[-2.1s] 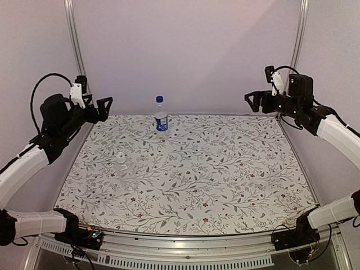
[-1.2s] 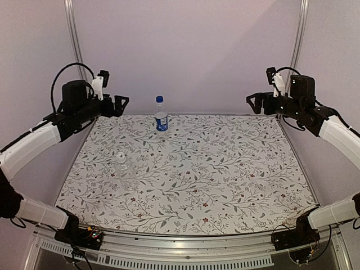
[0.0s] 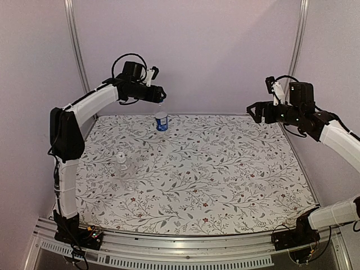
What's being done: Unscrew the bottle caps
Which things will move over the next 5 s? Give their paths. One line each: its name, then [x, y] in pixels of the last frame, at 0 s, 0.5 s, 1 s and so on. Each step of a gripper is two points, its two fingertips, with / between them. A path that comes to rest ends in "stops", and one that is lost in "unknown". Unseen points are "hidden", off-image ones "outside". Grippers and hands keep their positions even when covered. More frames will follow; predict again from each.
clear bottle with blue label and blue cap: [161, 120] [161, 120] [162, 121] [179, 126] [194, 133] [204, 136] [205, 136] [204, 135] [202, 139] [201, 144] [201, 145]
robot's left gripper: [153, 94]/[166, 97] [157, 100]/[164, 102] [158, 101]/[163, 102] [175, 99]/[179, 101] [188, 102]/[192, 104] [194, 105]/[197, 106] [194, 108]/[197, 110] [185, 105]/[191, 113] [186, 93]/[183, 106] [196, 100]/[192, 108] [195, 103]/[193, 106]
robot's right gripper: [247, 109]/[266, 107] [248, 112]/[266, 110] [247, 112]/[265, 110] [234, 114]/[248, 108] [203, 141]/[211, 127] [198, 144]/[204, 130] [198, 144]/[201, 135] [197, 141]/[198, 134] [198, 147]/[196, 141] [197, 151]/[194, 146] [197, 152]/[194, 147]

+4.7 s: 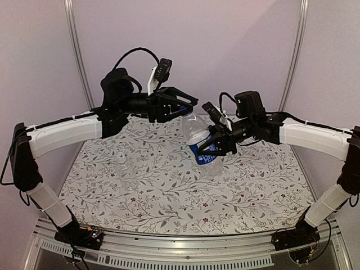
clear bottle with blue label and blue cap: [201, 145] [200, 145] [198, 134] [198, 134] [199, 137] [200, 140] [199, 141] [199, 141] [198, 135] stops
robot's left gripper: [196, 101]/[192, 107] [195, 102]/[193, 106] [188, 95]/[191, 96] [181, 96]/[188, 96] [175, 87]/[180, 97] [184, 92]/[180, 102] [189, 99]/[185, 106] [190, 102]/[188, 106] [186, 95]/[189, 96] [181, 95]/[186, 95] [172, 85]/[183, 86]
robot's right gripper: [197, 152]/[194, 146] [196, 151]/[194, 146] [193, 139]/[194, 134] [193, 140]/[195, 134] [194, 147]/[193, 142] [195, 149]/[192, 144] [195, 149]/[192, 145] [195, 150]/[192, 145] [192, 139]/[192, 134] [192, 136]/[194, 131] [193, 142]/[194, 136]

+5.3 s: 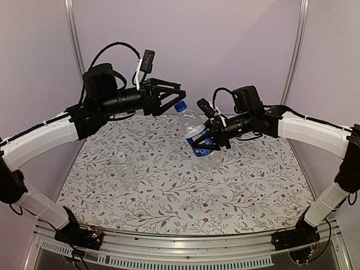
robot's left gripper: [179, 87]/[184, 93] [187, 98]/[188, 106] [190, 100]/[187, 106] [190, 101]/[188, 104] [186, 99]/[188, 99] [173, 96]/[185, 94] [174, 89]/[178, 95] [189, 101]/[184, 108] [189, 103]/[186, 106] [187, 104]/[187, 106] [183, 102]/[188, 102]
robot's right gripper: [193, 145]/[193, 139] [194, 147]/[192, 141] [195, 148]/[192, 142] [195, 148]/[192, 142] [193, 144]/[193, 138] [193, 145]/[193, 139] [193, 149]/[192, 142] [196, 152]/[192, 146] [195, 152]/[192, 146] [193, 149]/[192, 143] [193, 146]/[194, 140]

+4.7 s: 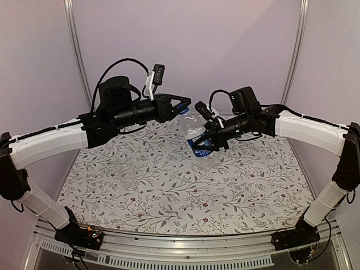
robot's left gripper: [186, 101]/[190, 102] [179, 102]/[185, 102] [176, 101]/[181, 100] [169, 91]/[180, 95] [186, 104]/[184, 111] [186, 105]/[186, 108] [178, 104]/[181, 103] [167, 100]/[178, 98] [170, 95]/[178, 99] [181, 103]/[178, 112] [182, 107]/[180, 111]

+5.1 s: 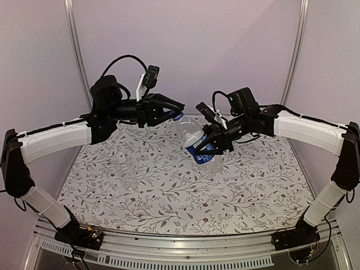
clear bottle with blue label and blue cap: [199, 145] [198, 138] [197, 139] [197, 140] [199, 142] [199, 143] [199, 141] [198, 136] [198, 136] [199, 139] [200, 141]
robot's left gripper: [182, 107]/[180, 111] [179, 104]/[182, 104] [175, 105]/[179, 104] [172, 96]/[179, 96] [179, 101]/[174, 109] [182, 107]/[178, 112] [181, 106]/[179, 109] [177, 102]/[181, 102] [173, 98]/[181, 97] [173, 91]/[176, 96] [186, 102]/[181, 112]
robot's right gripper: [195, 152]/[192, 146] [193, 146]/[193, 140] [192, 146]/[193, 140] [193, 148]/[192, 142] [195, 151]/[192, 145] [196, 151]/[192, 146] [195, 151]/[192, 145] [193, 143]/[193, 137] [193, 144]/[193, 138] [194, 147]/[192, 142] [197, 150]/[193, 144]

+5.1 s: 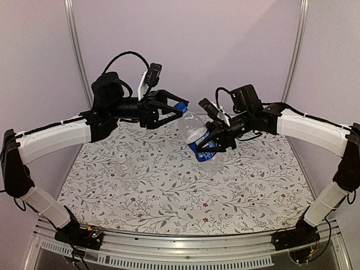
robot's left gripper: [186, 103]/[181, 113] [186, 102]/[181, 109] [185, 103]/[183, 106] [179, 99]/[182, 99] [175, 98]/[184, 98] [172, 91]/[181, 95] [182, 95]/[178, 105] [185, 101]/[182, 107] [185, 102]/[183, 105] [180, 100]/[183, 101] [178, 102]/[182, 101]
robot's right gripper: [197, 150]/[193, 144] [197, 150]/[193, 144] [196, 150]/[193, 144] [193, 143]/[193, 137] [193, 144]/[193, 138] [193, 147]/[192, 141] [196, 150]/[193, 145] [196, 151]/[192, 145] [196, 151]/[192, 145] [194, 147]/[193, 141] [194, 146]/[193, 141]

